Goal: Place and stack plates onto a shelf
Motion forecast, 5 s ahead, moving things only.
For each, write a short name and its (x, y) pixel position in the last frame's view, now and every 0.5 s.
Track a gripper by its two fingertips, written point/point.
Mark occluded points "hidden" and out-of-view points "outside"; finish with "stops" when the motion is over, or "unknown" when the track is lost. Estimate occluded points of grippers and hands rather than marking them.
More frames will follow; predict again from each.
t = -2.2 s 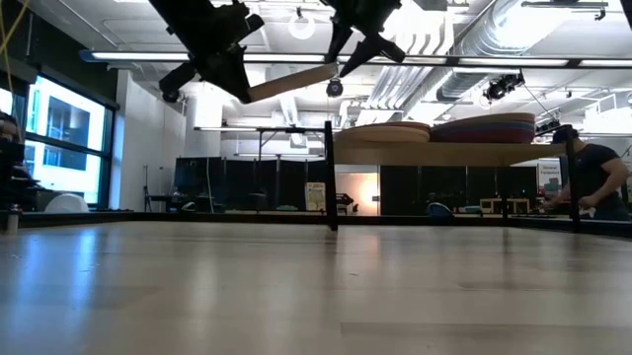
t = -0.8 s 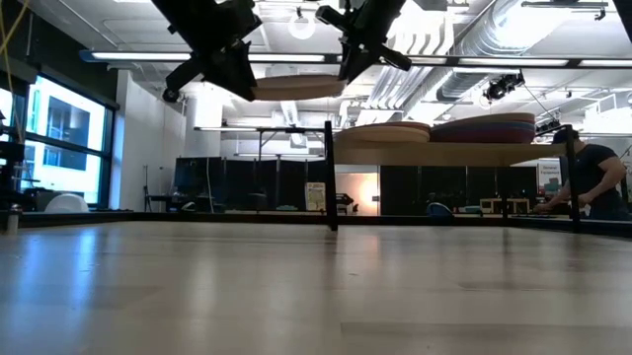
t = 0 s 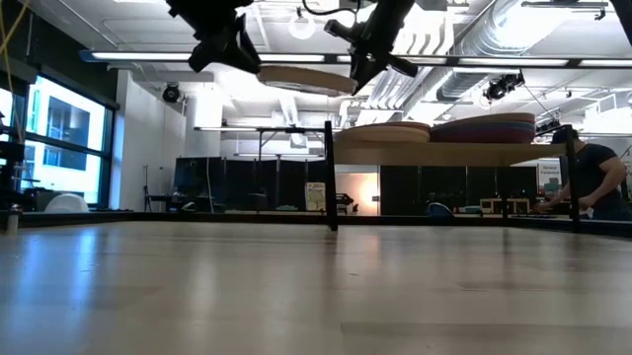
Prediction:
tan plate: (307, 80) (329, 82) (349, 80) (372, 92) (384, 100) (381, 115) (380, 123) stops
robot's left gripper: (260, 63)/(259, 70) (254, 59)/(253, 67) (237, 54)/(240, 60) (202, 20)/(209, 22) (200, 25)/(207, 26) (204, 27)/(211, 28) (204, 27)/(211, 28) (204, 26)/(212, 27) (206, 26)/(213, 27) (211, 28)/(218, 29) (194, 68)/(197, 65)
robot's right gripper: (350, 95)/(350, 95) (363, 85)/(363, 85) (387, 82)/(387, 82) (399, 98)/(399, 98) (412, 106)/(412, 106) (403, 118)/(403, 118) (406, 124)/(406, 124) (406, 123)/(406, 123) (406, 123)/(407, 123) (406, 118)/(411, 121) (392, 91)/(397, 94)

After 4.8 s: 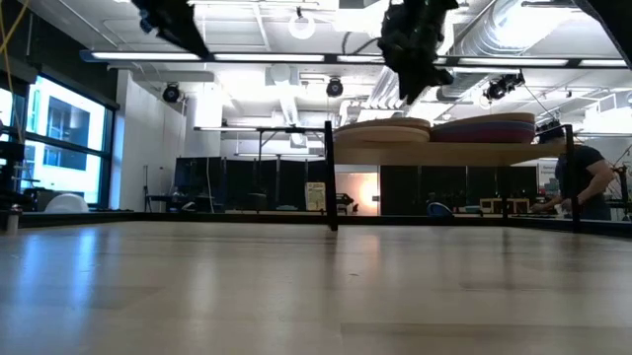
robot's left gripper: (207, 54)/(211, 53) (167, 71)/(166, 65) (54, 77)/(38, 63) outside outside outside outside outside outside outside outside
robot's right gripper: (403, 101)/(408, 105) (377, 76)/(382, 80) (378, 49)/(382, 55) (389, 21)/(392, 29) outside/(407, 7) outside/(412, 2) outside/(410, 4) stops

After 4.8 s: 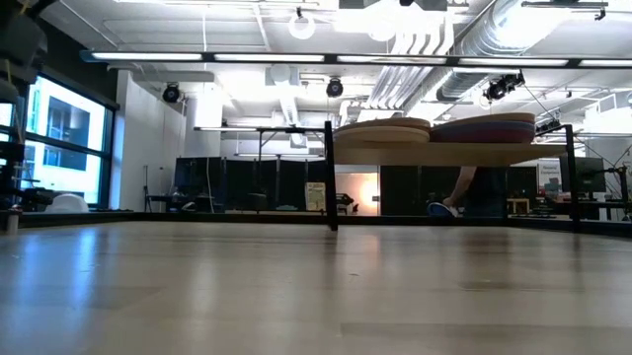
pale green plate: hidden (41, 61) (150, 91) (217, 103) (265, 108) (278, 99) (280, 104) (294, 97) (312, 88) (332, 80) (359, 83)
robot's left gripper: outside outside (144, 105)/(144, 105) (198, 120)/(198, 120) (228, 115)/(228, 115) (239, 110)/(239, 110) (239, 110)/(239, 110) (248, 103)/(253, 98) (247, 65)/(252, 57) (240, 67)/(245, 60) (238, 70)/(244, 62)
robot's right gripper: outside/(408, 5) outside/(406, 7) (363, 12)/(373, 25) (325, 33)/(336, 44) (311, 64)/(323, 71) (314, 83)/(324, 87) (320, 86)/(321, 87) (325, 87)/(325, 88) (348, 81)/(348, 81) (361, 69)/(361, 69) (385, 76)/(385, 76)

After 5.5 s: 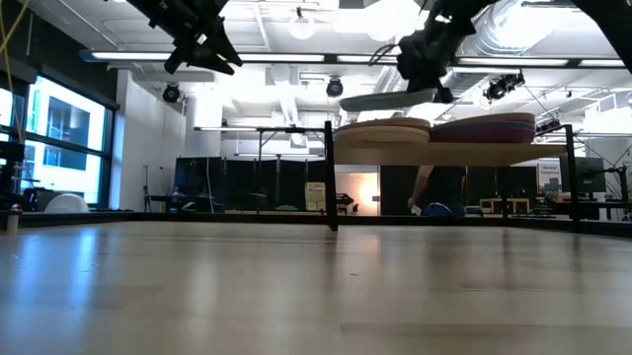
pale green plate: (388, 100) (379, 112) (382, 122) stops
robot's right gripper: (407, 101)/(407, 101) (398, 116)/(399, 116) (405, 126)/(408, 129) (405, 128)/(409, 131) (406, 125)/(409, 128) (401, 124)/(404, 127) (402, 124)/(405, 127) (402, 122)/(405, 124) (383, 117)/(386, 119) (384, 122)/(387, 125) (388, 127)/(391, 129)

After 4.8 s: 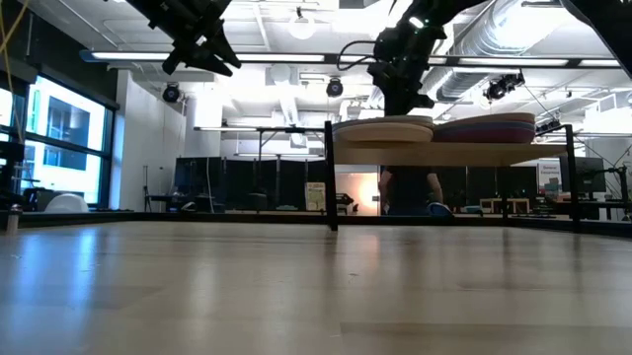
robot's left gripper: (233, 73)/(240, 67) (233, 73)/(240, 67) (233, 73)/(240, 67) (233, 73)/(240, 67) (232, 74)/(239, 68) (221, 86)/(228, 81) (210, 81)/(216, 76) (202, 86)/(208, 81) (197, 68)/(202, 62) (177, 39)/(180, 30) (174, 89)/(177, 79)
robot's right gripper: (386, 123)/(389, 126) (390, 127)/(394, 129) (399, 129)/(399, 129) (400, 128)/(400, 129) (394, 122)/(401, 126) (382, 73)/(389, 80) (382, 101)/(390, 108) (381, 120)/(390, 125) (375, 70)/(382, 78) (404, 29)/(406, 40) (457, 65)/(456, 76)

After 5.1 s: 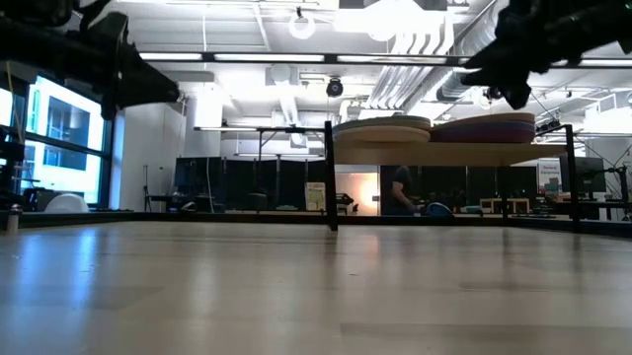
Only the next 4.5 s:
robot's left gripper: (175, 96)/(178, 87) (178, 121)/(181, 113) (177, 141)/(179, 135) (177, 141)/(179, 136) (177, 141)/(179, 136) (177, 141)/(179, 136) (177, 141)/(179, 136) (177, 125)/(178, 119) (176, 111)/(174, 104) (170, 92)/(165, 82)
robot's right gripper: (462, 68)/(460, 80) (479, 78)/(476, 89) (478, 78)/(475, 89) (475, 98)/(472, 107) (473, 131)/(470, 140) (480, 149)/(476, 156) (482, 154)/(479, 163) (483, 145)/(479, 154) (505, 85)/(495, 97) (510, 70)/(499, 83)

